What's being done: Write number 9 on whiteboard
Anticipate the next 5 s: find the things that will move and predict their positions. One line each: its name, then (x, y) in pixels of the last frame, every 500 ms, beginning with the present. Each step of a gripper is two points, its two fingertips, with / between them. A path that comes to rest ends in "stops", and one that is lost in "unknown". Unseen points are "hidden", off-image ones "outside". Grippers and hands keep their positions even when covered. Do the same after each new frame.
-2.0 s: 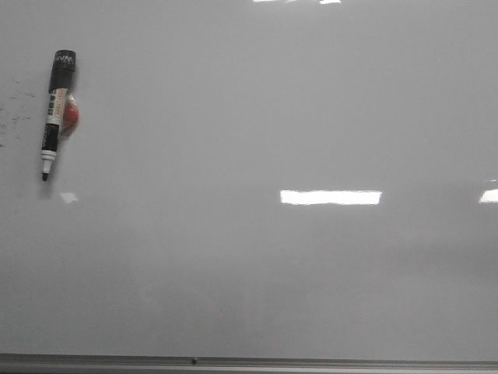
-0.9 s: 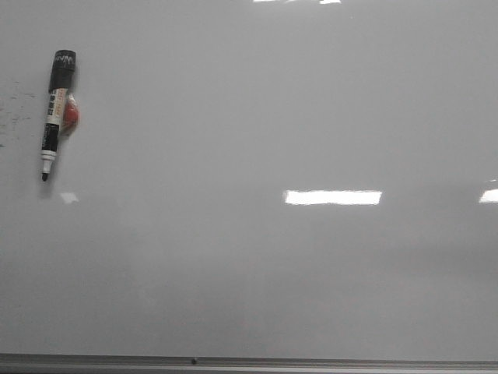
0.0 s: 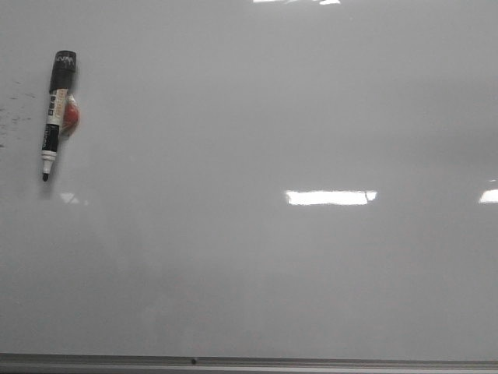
black and white marker with red magnet: (58, 114) (58, 114) (58, 114) (58, 114) (56, 115) (55, 117) (67, 116) (123, 110) (176, 103) (188, 90) (192, 85)
robot's left gripper: outside outside outside outside/(23, 130) (44, 151)/(93, 157) (70, 151)/(86, 153) (62, 148)/(74, 148) (116, 146)/(124, 147) (147, 155)/(144, 155) (167, 135)/(163, 133) (168, 134)/(164, 133)
robot's right gripper: outside outside outside outside outside outside outside outside outside (171, 10)/(220, 76) (168, 36)/(184, 60)

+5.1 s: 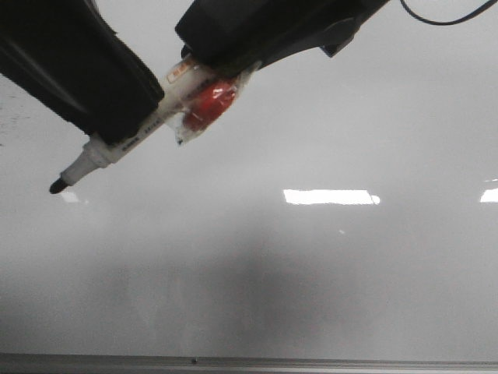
black and white marker with red magnet: (192, 85) (257, 120) (311, 75) (296, 71) (308, 76) (330, 111) (308, 124) (270, 107) (238, 85) (206, 64) (106, 73)
robot's left gripper: (171, 132)/(165, 130) (115, 72)/(119, 73) (33, 111)/(33, 111) (35, 105)/(35, 105) (36, 103)/(36, 103) (40, 96)/(40, 96) (41, 94)/(41, 94) (129, 87)/(132, 97) (197, 130)/(198, 140) (199, 125)/(201, 131) (86, 132)/(93, 133)
robot's right gripper: (167, 36)/(184, 59) (265, 109)/(276, 117) (300, 42)/(313, 47) (312, 27)/(324, 34) (313, 89)/(325, 93) (333, 33)/(346, 38) (328, 178)/(341, 180) (243, 51)/(251, 63) (183, 7)/(194, 25) outside outside

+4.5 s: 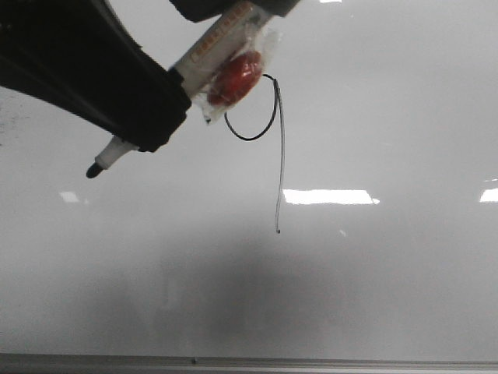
black and white marker with red magnet: (205, 63) (104, 73) (22, 89) (28, 120) (32, 126) stops
robot's left gripper: (199, 126)/(200, 132) (83, 131)/(89, 133) (26, 138)/(36, 138) (28, 160)/(50, 158) (6, 122)/(41, 118) outside outside stops

